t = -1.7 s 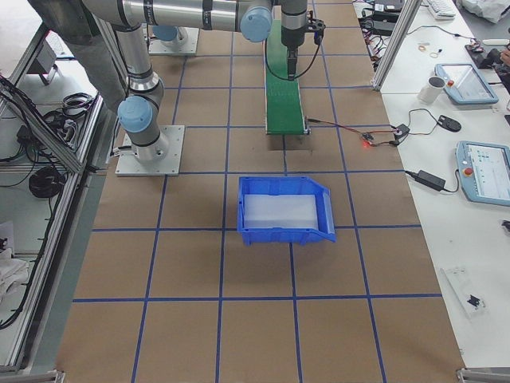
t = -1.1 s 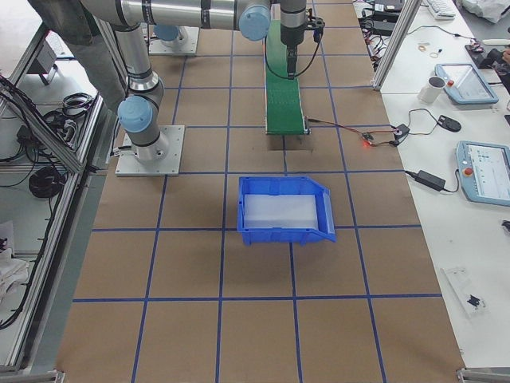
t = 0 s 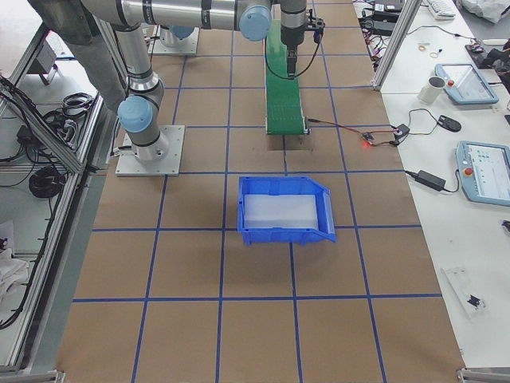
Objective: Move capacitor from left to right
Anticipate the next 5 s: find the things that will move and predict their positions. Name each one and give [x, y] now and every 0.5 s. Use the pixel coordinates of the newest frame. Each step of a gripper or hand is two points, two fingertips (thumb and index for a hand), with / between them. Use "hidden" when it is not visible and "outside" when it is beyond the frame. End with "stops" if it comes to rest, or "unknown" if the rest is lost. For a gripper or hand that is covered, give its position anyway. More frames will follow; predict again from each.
robot's left gripper: outside outside outside outside outside outside/[265, 2] outside/[262, 5] outside/[261, 4] outside/[260, 2] outside outside

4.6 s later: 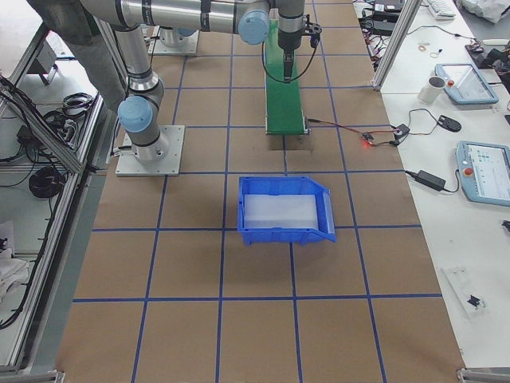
robot's left gripper: outside outside [275, 10]/[277, 14] [275, 21]/[277, 25] [275, 25]/[277, 28] [275, 28]/[277, 32] [269, 24]/[273, 32] [273, 0]/[279, 11] outside outside outside
robot's right gripper: [288, 67]/[287, 83] [288, 70]/[288, 85] [289, 70]/[288, 85] [291, 69]/[290, 85] [292, 71]/[292, 89] [289, 78]/[289, 96] [289, 76]/[290, 94] [287, 79]/[288, 96] [286, 84]/[289, 101] [286, 90]/[288, 106] [287, 91]/[289, 107]

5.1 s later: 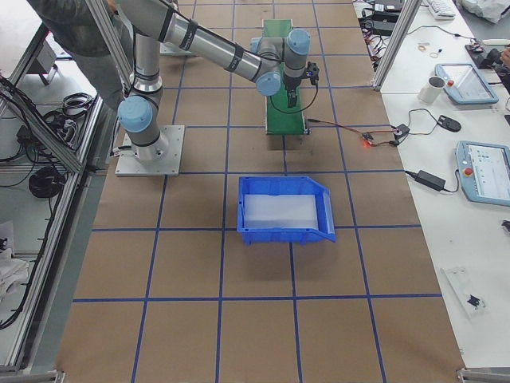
human hand on the left: outside outside outside [69, 42]/[75, 46] [55, 80]/[61, 83] [36, 128]/[43, 131] [22, 164]/[29, 166] outside outside outside outside
human hand on the right: outside outside outside [83, 13]/[72, 27] [61, 49]/[54, 63] [34, 96]/[30, 110] [15, 142]/[16, 155] [21, 185]/[23, 195] [27, 228]/[31, 235] [28, 258]/[33, 262] [16, 254]/[22, 259]
robot's right gripper: [287, 91]/[290, 107] [289, 90]/[292, 106] [287, 90]/[291, 107] [287, 91]/[290, 107] [287, 89]/[290, 106] [287, 86]/[290, 103] [285, 88]/[288, 105] [285, 88]/[288, 105] [285, 91]/[287, 108] [282, 99]/[284, 111] [282, 104]/[283, 111]

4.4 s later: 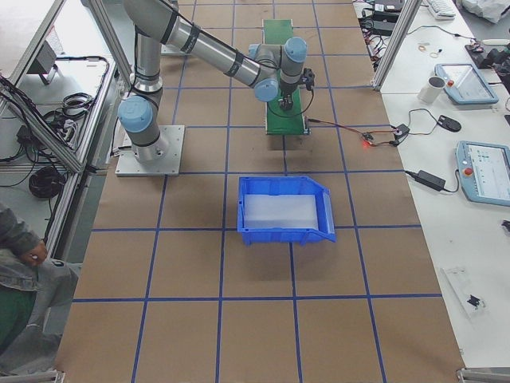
small dark capacitor: [286, 107] [289, 106] [292, 105] [289, 144] [287, 176] [284, 201] [282, 219] [287, 215] [291, 212] [292, 207] [292, 202]
human hand on the right: [31, 259]/[37, 263] [19, 255]/[25, 260] [8, 252]/[14, 256] [14, 255]/[19, 260] stops
robot's right gripper: [283, 95]/[285, 111] [280, 104]/[281, 111] [288, 102]/[289, 109] [291, 130]/[292, 137] [280, 176]/[281, 184] [274, 211]/[276, 219] [278, 210]/[279, 219] [278, 207]/[279, 216] [286, 200]/[287, 209] [291, 188]/[294, 211] [292, 182]/[293, 206]

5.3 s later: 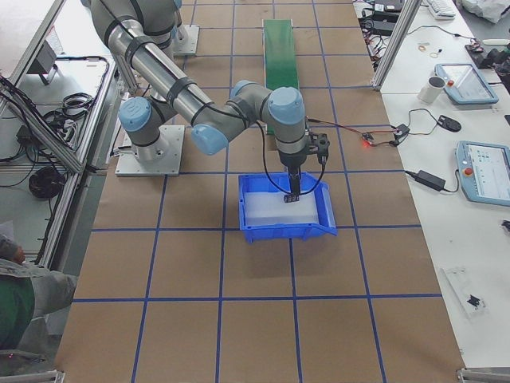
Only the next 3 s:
robot's right gripper: [297, 169]/[298, 192] [305, 124]/[305, 145] [306, 93]/[306, 112] [303, 71]/[302, 89] [298, 59]/[297, 76] [291, 56]/[289, 73] [288, 58]/[286, 74]

